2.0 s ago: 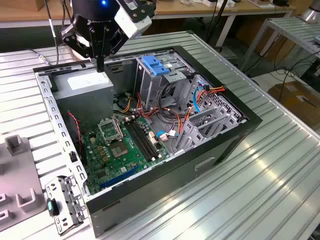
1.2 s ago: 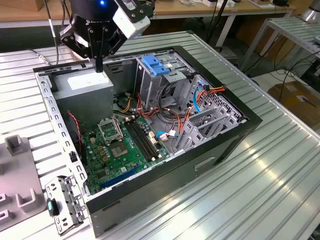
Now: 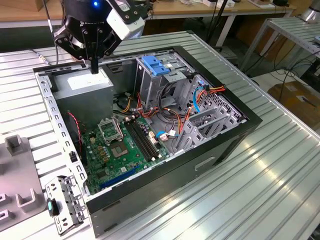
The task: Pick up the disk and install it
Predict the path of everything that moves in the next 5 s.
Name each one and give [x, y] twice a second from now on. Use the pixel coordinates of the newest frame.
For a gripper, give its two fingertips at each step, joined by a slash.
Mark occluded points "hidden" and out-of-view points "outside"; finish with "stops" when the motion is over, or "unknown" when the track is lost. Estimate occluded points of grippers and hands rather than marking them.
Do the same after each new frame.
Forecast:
gripper: [96, 73]/[96, 73] [94, 74]/[94, 74] [92, 75]/[92, 75] [91, 76]/[90, 76] [88, 77]/[88, 77] [85, 78]/[85, 78] [83, 79]/[83, 79] [82, 80]/[81, 80] [79, 81]/[79, 81] [77, 82]/[77, 82] [75, 83]/[75, 83]

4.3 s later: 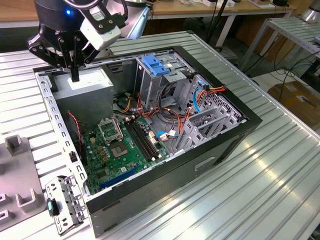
gripper: [78, 81]/[78, 81] [76, 82]/[75, 82] [73, 83]/[73, 84] [71, 84]/[71, 84] [68, 85]/[68, 85] [66, 86]/[66, 86] [64, 87]/[63, 87] [61, 88]/[60, 88] [53, 89]/[53, 89] stops

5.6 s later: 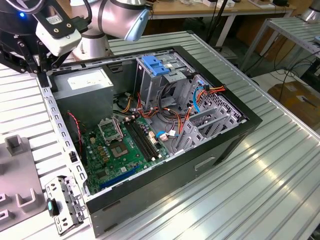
gripper: [47, 87]/[47, 87] [45, 87]/[45, 87] [45, 87]/[45, 87] [42, 87]/[42, 87] [31, 89]/[31, 89] [23, 89]/[22, 89] [15, 90]/[15, 90] [7, 90]/[6, 91] outside outside outside

